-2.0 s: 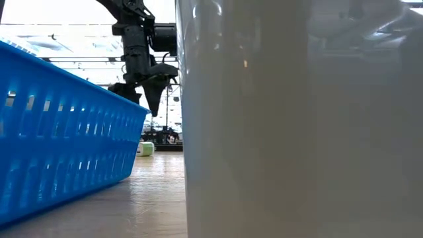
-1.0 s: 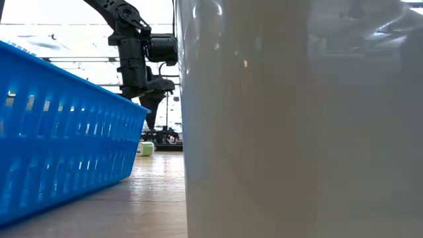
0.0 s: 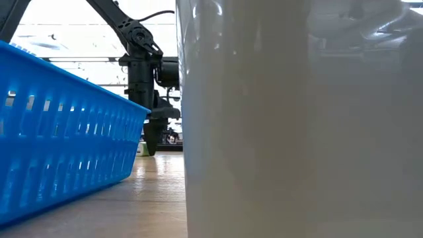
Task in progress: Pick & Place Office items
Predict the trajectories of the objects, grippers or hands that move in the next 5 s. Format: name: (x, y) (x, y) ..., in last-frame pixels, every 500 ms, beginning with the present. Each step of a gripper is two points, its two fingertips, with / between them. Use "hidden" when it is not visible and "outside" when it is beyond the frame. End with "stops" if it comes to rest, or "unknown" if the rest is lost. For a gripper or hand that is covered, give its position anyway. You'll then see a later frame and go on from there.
small white bottle with green label: (145, 149) (142, 149) (151, 124) (157, 75) hidden hidden hidden hidden hidden hidden hidden
left black gripper: (152, 156)/(132, 154) (147, 156)/(137, 155) (159, 127)/(148, 129) (168, 77)/(155, 81) (187, 39)/(181, 38) outside outside outside outside (198, 38)/(188, 43) (198, 41)/(188, 46)

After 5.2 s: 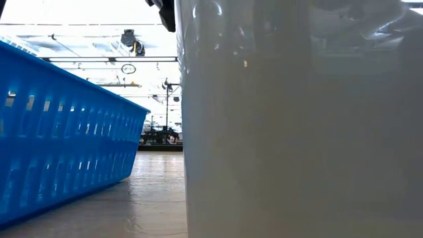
left black gripper: (198, 43)/(188, 48) (203, 35)/(191, 41) outside outside outside outside outside outside outside outside outside

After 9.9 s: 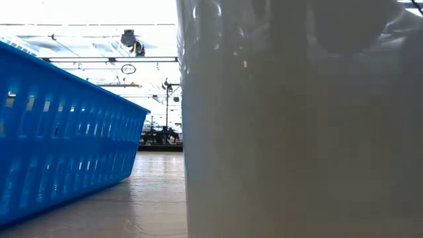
left black gripper: outside outside (185, 0)/(166, 22) (211, 1)/(188, 28) (226, 9)/(201, 34) (231, 18)/(204, 42) (235, 24)/(208, 47) (237, 28)/(208, 51) (235, 31)/(207, 52) (232, 35)/(207, 53) (227, 38)/(207, 53)

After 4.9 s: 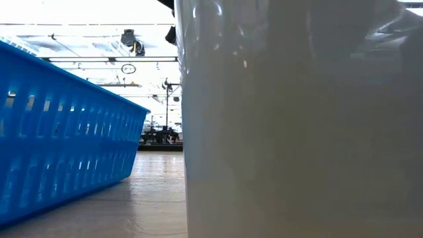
dark blue rectangular box: hidden hidden hidden hidden hidden hidden hidden (74, 6) (72, 9) (70, 24) (68, 42)
left black gripper: (228, 38)/(207, 54) (223, 38)/(209, 50) (225, 36)/(211, 46) (212, 26)/(200, 35) (205, 20)/(193, 28) outside outside (63, 22)/(69, 34) (64, 30)/(73, 39) (62, 43)/(77, 49) (59, 55)/(78, 59)

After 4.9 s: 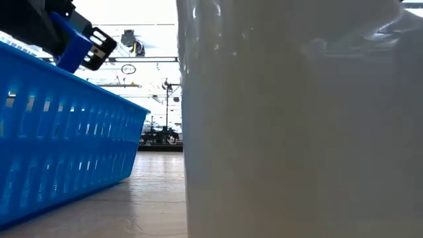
dark blue rectangular box: (67, 42) (69, 43) (70, 45) (70, 58) (65, 65) (55, 102) (50, 179) stops
left black gripper: (59, 54)/(78, 58) (59, 57)/(79, 61) (58, 60)/(79, 64) (60, 74)/(80, 76) (55, 81)/(78, 82) (52, 83)/(81, 84) (62, 71)/(98, 78) (88, 15)/(126, 37) (146, 17)/(152, 40) (154, 25)/(146, 46) (128, 38)/(118, 53)

